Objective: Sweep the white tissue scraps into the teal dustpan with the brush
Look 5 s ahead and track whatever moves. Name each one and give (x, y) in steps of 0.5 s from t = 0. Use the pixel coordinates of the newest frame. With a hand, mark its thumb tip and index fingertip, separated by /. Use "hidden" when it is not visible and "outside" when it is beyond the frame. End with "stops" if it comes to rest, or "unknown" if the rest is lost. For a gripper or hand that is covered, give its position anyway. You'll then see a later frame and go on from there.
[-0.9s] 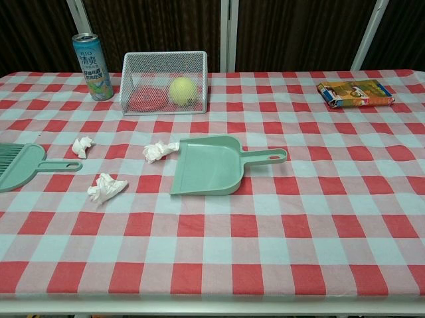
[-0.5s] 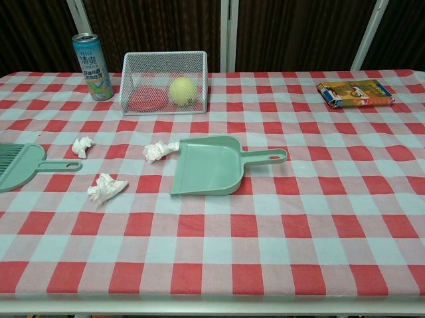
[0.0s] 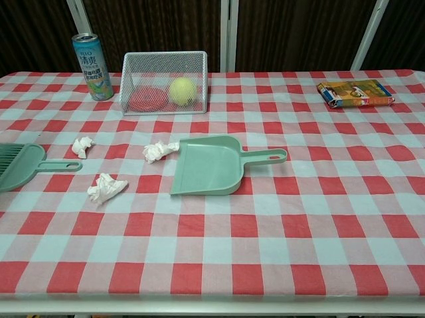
teal hand brush: (21, 166) (21, 166) (21, 166) (21, 167) (19, 161) (12, 138) (7, 133) (7, 139) (9, 140) (26, 136) (80, 138)
teal dustpan: (216, 164) (216, 164) (216, 164) (216, 164) (216, 164) (216, 164) (216, 164) (216, 164) (213, 161) (217, 155) (217, 155)
left robot hand: outside (29, 152)/(45, 126) (42, 168)/(56, 149) (49, 174)/(57, 159) (51, 162)/(55, 147) (44, 136)/(47, 119) (37, 133)/(39, 116) (37, 139)/(41, 123) (39, 139)/(43, 122) (54, 132)/(57, 116) (103, 128)/(105, 113)
right robot hand: outside outside outside outside outside outside (303, 164)/(283, 133) (269, 164)/(256, 144) (259, 161)/(248, 144) (260, 156)/(250, 139) (259, 153)/(249, 137)

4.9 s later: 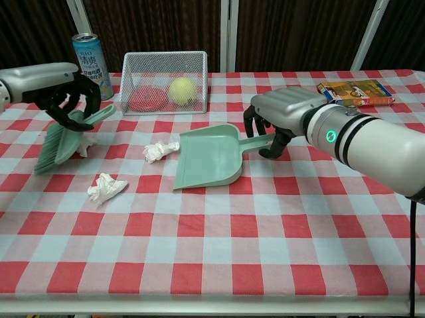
teal hand brush: (68, 137) (125, 144) (109, 138) (95, 153) (127, 154) (152, 147) (176, 142) (202, 137) (197, 124) (156, 119) (92, 135)
teal dustpan: (217, 154) (216, 156) (215, 159) (215, 162) (214, 161) (209, 159) (204, 158) (204, 159) (206, 162) (207, 167) (207, 167)
small white tissue scrap: (83, 146) hidden (135, 156) (135, 156) hidden hidden hidden hidden hidden (189, 168) (189, 168)
elongated white tissue scrap: (159, 151) (159, 151) (160, 151) (160, 151) (161, 151) (170, 149) (189, 147) (211, 147) (212, 151) (206, 153) (206, 153)
large white tissue scrap: (106, 189) (109, 190) (111, 187) (113, 188) (129, 184) (149, 176) (176, 171) (202, 170) (207, 174) (206, 180) (206, 180)
left robot hand: (92, 127)/(94, 113) (147, 131)/(149, 115) (130, 120)/(129, 109) (117, 134)/(114, 124) (149, 135)/(144, 123) (171, 127)/(164, 117) (195, 119)/(187, 111) (220, 110)/(213, 103) (214, 95)/(207, 88) (176, 96)/(170, 87) (119, 128)/(120, 112)
right robot hand: (260, 152)/(250, 137) (258, 154)/(248, 138) (257, 156)/(247, 140) (257, 158)/(246, 143) (257, 157)/(245, 142) (251, 156)/(240, 141) (247, 156)/(237, 141) (246, 158)/(237, 142) (249, 162)/(237, 142) (255, 165)/(237, 131) (326, 129)/(301, 86)

